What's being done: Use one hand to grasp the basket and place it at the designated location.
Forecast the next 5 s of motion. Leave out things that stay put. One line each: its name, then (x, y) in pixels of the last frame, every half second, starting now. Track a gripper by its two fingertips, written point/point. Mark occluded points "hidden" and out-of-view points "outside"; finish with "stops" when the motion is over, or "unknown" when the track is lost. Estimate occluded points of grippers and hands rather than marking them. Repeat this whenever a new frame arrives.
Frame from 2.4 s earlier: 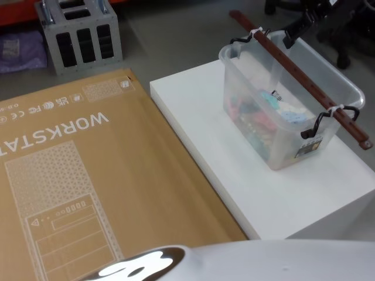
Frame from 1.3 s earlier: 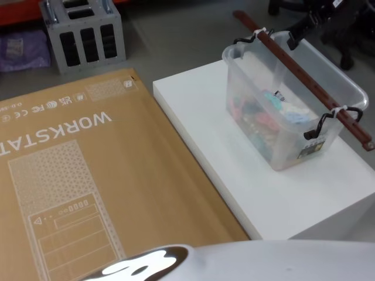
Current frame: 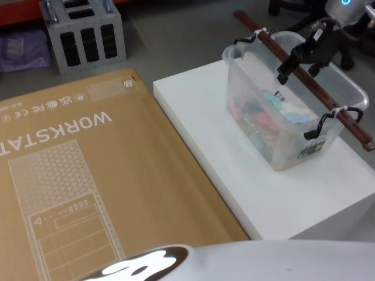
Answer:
clear plastic basket with brown handle: (290, 97) (290, 97) (290, 97) (290, 97) (291, 95) (292, 90) (292, 74) (288, 57) (268, 52) (242, 54) (213, 59)
black two-finger gripper: (282, 81)/(313, 73) (284, 84)/(313, 76) (286, 87)/(312, 78) (289, 86)/(306, 81) (291, 82)/(301, 80) (291, 75)/(302, 73) (294, 58)/(304, 56) (291, 35)/(301, 32) (272, 26)/(282, 23) (247, 25)/(256, 20) (219, 32)/(226, 26)

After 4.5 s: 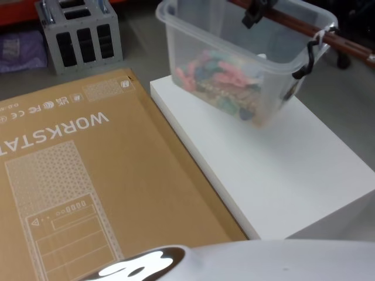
clear plastic basket with brown handle: (242, 54) (213, 59) (184, 68) (160, 90) (146, 119) (135, 149) (123, 171) (117, 183) (124, 193) (127, 196) (128, 194)
black two-finger gripper: (247, 25)/(256, 20) (219, 32)/(226, 26) (191, 44)/(198, 38) (168, 76)/(173, 70) (154, 111)/(156, 103) (143, 142)/(145, 133) (133, 165)/(134, 155) (126, 173)/(127, 163) (137, 183)/(136, 173) (144, 185)/(142, 174) (148, 184)/(134, 154)

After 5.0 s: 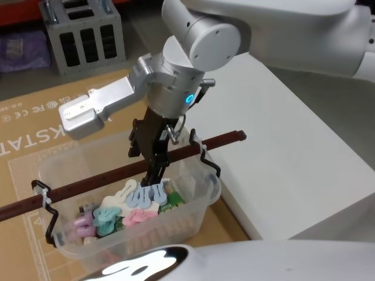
black two-finger gripper: (148, 184)/(134, 154) (149, 172)/(133, 132) (154, 148)/(138, 105) (159, 136)/(143, 92) (158, 142)/(141, 98) (151, 160)/(135, 116) (145, 178)/(130, 135) (146, 194)/(130, 153) (145, 199)/(129, 159) (140, 190)/(130, 164) (136, 178)/(135, 168)

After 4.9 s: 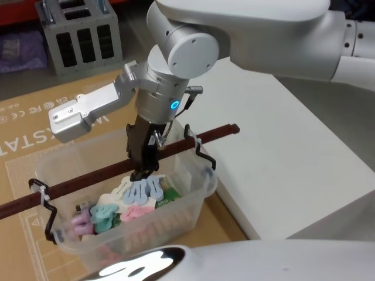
clear plastic basket with brown handle: (125, 191) (124, 187) (125, 176) (136, 147) (160, 102) (188, 66) (230, 53) (265, 49) (289, 55) (289, 68) (289, 81)
black two-finger gripper: (137, 179)/(135, 168) (134, 176)/(133, 165) (135, 161)/(135, 152) (145, 131)/(148, 122) (167, 83)/(172, 75) (194, 39)/(201, 33) (232, 22)/(240, 17) (263, 19)/(273, 16) (285, 29)/(296, 26) (285, 44)/(296, 41) (285, 59)/(295, 56)

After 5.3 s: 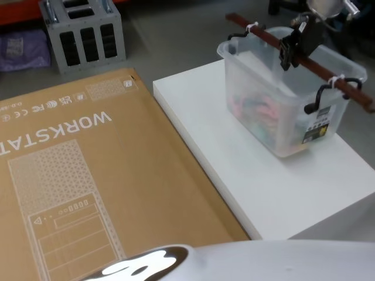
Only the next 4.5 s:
clear plastic basket with brown handle: (288, 88) (283, 89) (283, 88) (280, 90) (278, 93) stops
black two-finger gripper: (285, 67)/(295, 64) (282, 72)/(292, 69) (281, 69)/(292, 66) (279, 73)/(290, 70) (277, 78)/(288, 74) (272, 68)/(297, 59) (277, 50)/(308, 40) (281, 40)/(313, 30) stops

